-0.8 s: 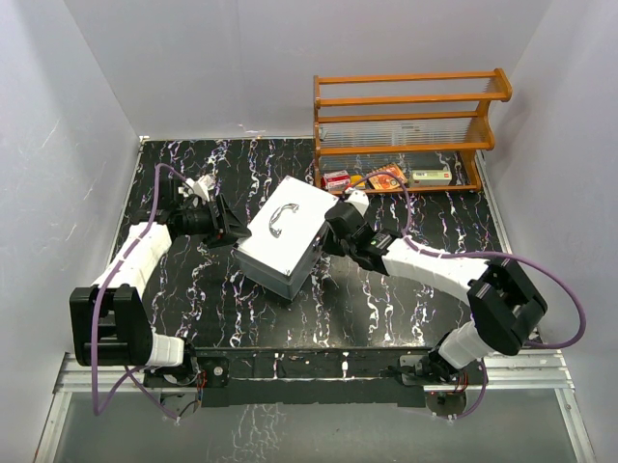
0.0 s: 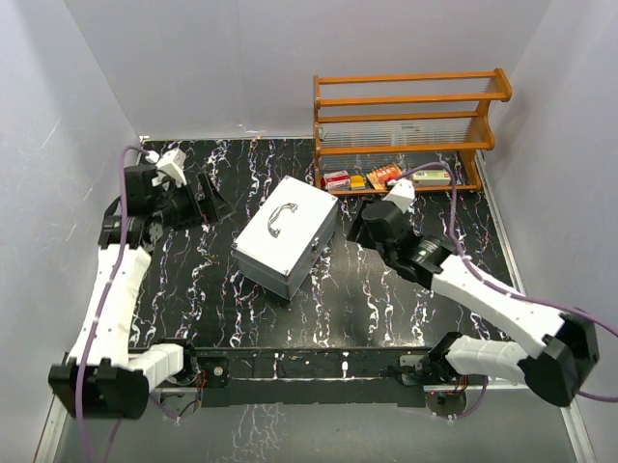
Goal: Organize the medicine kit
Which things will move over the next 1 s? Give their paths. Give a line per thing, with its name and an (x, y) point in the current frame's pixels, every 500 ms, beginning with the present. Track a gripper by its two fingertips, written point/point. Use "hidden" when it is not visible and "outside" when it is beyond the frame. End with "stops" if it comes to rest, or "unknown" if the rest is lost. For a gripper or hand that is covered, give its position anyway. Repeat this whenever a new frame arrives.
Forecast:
robot's left gripper: (206, 216)/(234, 209) (174, 219)/(208, 218) (163, 219)/(199, 218)
robot's right gripper: (351, 224)/(368, 227) (395, 213)/(433, 216) (445, 212)/(485, 219)

